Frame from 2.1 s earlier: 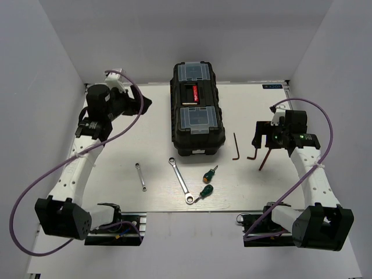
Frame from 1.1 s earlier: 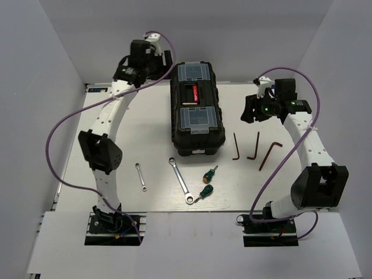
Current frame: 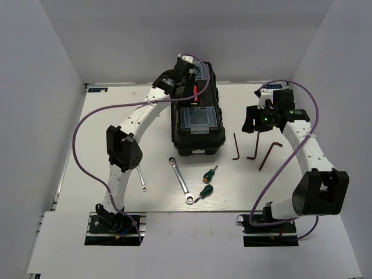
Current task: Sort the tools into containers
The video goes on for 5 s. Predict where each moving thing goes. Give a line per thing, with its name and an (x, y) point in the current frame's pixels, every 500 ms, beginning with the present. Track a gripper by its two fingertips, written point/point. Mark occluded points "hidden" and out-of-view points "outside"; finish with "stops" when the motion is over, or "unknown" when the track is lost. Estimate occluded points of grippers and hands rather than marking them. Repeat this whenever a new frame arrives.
robot's left gripper: (173, 92)/(187, 94) (175, 94)/(186, 96) (176, 93)/(185, 95) (179, 92)/(184, 94) (180, 91)/(185, 93) (182, 91)/(187, 92) (187, 92)/(192, 94) (187, 92)/(192, 94) (187, 92)/(192, 94) stops
robot's right gripper: (243, 129)/(253, 128) (243, 129)/(253, 128) (243, 130)/(254, 128) (243, 129)/(254, 128) (243, 130)/(253, 129) (240, 124)/(240, 124) (222, 120)/(222, 120) (218, 116)/(218, 116) stops

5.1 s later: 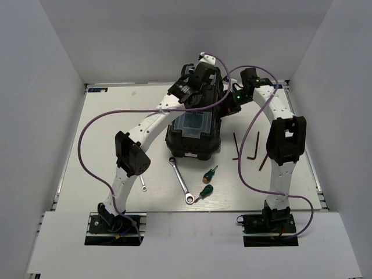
black plastic toolbox: (196, 112) (190, 114) (187, 114) (186, 115) (185, 115) (186, 115) (187, 114) (184, 108) (182, 103) (183, 100) (183, 98)
robot's left gripper: (195, 88)/(199, 89) (226, 97)/(226, 97) (199, 82)/(211, 85) (179, 82)/(195, 85) (184, 91)/(194, 94) (185, 95)/(189, 96) (185, 93)/(189, 94) (176, 85)/(179, 84) (174, 83)/(177, 81) (171, 78)/(173, 76) (170, 77)/(172, 74)
robot's right gripper: (216, 117)/(216, 117) (204, 122)/(204, 122) (208, 122)/(214, 123) (219, 125)/(226, 125) (222, 129)/(230, 130) (223, 130)/(230, 131) (222, 128)/(230, 129) (221, 121)/(229, 123) (214, 112)/(220, 115) (204, 112)/(210, 115) (202, 113)/(207, 114)

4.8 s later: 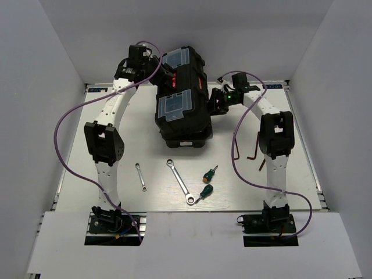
black plastic toolbox: (184, 98) (183, 97) (184, 96) (185, 100) (184, 106) (182, 111) (175, 108) stops
robot's left gripper: (171, 78)/(174, 76) (167, 77)/(169, 74) (153, 81)/(155, 78) (144, 96)/(146, 93) (120, 98)/(127, 90) (117, 94)/(122, 90) (122, 107)/(127, 104) (124, 116)/(130, 114) (150, 135)/(150, 135) (175, 145)/(179, 147) (185, 146)/(196, 151)
robot's right gripper: (202, 112)/(208, 114) (202, 112)/(207, 113) (212, 109)/(217, 110) (222, 112)/(226, 113) (227, 116)/(231, 117) (227, 115)/(230, 117) (219, 110)/(224, 112) (229, 111)/(241, 111) (246, 146)/(250, 146) (254, 148)/(259, 148) (255, 149)/(260, 149)

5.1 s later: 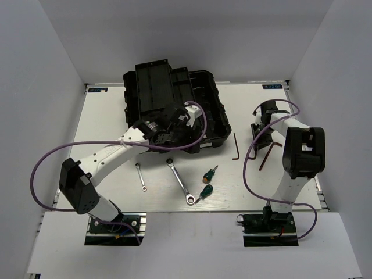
medium brown hex key: (256, 147) (258, 146) (244, 111) (223, 105) hidden hidden (205, 121) (205, 121) (205, 121) (205, 121) hidden
robot's left gripper: (186, 145)/(199, 151) (201, 142)/(207, 145) (208, 139)/(210, 140) (212, 139)/(221, 144) (217, 140)/(225, 144) (235, 141)/(238, 143) (229, 153)/(236, 157) (232, 151)/(239, 155) (236, 148)/(244, 151) (236, 137)/(246, 143) (211, 130)/(224, 135)
robot's right gripper: (256, 148)/(259, 148) (259, 146)/(259, 146) (243, 105)/(243, 105) (216, 113)/(216, 113) (210, 118)/(214, 118) (257, 108)/(257, 108) (266, 142)/(271, 143) (265, 146)/(268, 148) (267, 153)/(270, 154) (265, 156)/(268, 157) (267, 157)/(267, 157)

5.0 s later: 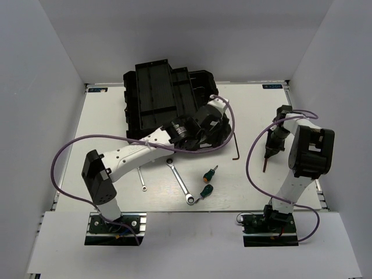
large brown hex key: (268, 155) (254, 112) (213, 109) (207, 124) (203, 126) stops
thin brown hex key: (237, 147) (237, 147) (237, 147) (237, 147) (237, 147) (237, 147) (246, 142) (251, 133) (230, 113) (212, 110) hidden
robot's left gripper: (209, 131)/(222, 137) (188, 144)/(201, 148) (168, 171)/(180, 174) (147, 184)/(160, 179) (141, 188)/(153, 183) (144, 183)/(156, 178) (143, 181)/(155, 176) (141, 183)/(155, 177) (138, 180)/(150, 175) (135, 180)/(146, 176) (138, 179)/(144, 177)
robot's right gripper: (267, 156)/(267, 156) (253, 113)/(253, 113) (212, 111)/(212, 111) (220, 111)/(221, 111) (240, 150)/(245, 150) (235, 149)/(240, 148) (240, 146)/(240, 146) (254, 134)/(254, 134) (217, 109)/(217, 109) (209, 116)/(213, 116) (219, 125)/(223, 125)

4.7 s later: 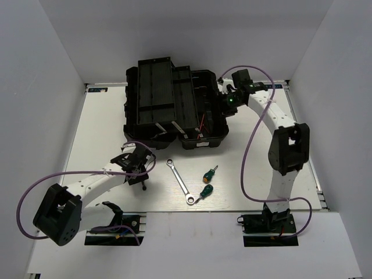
small silver wrench: (141, 177) (140, 177) (141, 177) (143, 176) (149, 168) (163, 137) (177, 104) (163, 75) (158, 82) stops
robot's left gripper: (136, 181)/(143, 178) (138, 178)/(144, 175) (138, 175)/(141, 174) (141, 176)/(142, 176) (149, 165)/(150, 165) (168, 141)/(168, 142) (177, 99)/(178, 99) (159, 71)/(160, 71) (152, 77)/(167, 74) (114, 102)/(133, 101) (115, 131)/(134, 128)
robot's right gripper: (213, 118)/(217, 118) (220, 131)/(224, 131) (221, 133)/(225, 133) (221, 137)/(225, 136) (218, 154)/(221, 152) (218, 155)/(221, 152) (218, 157)/(221, 153) (214, 160)/(216, 156) (196, 168)/(200, 162) (183, 185)/(189, 176) (177, 181)/(183, 173)

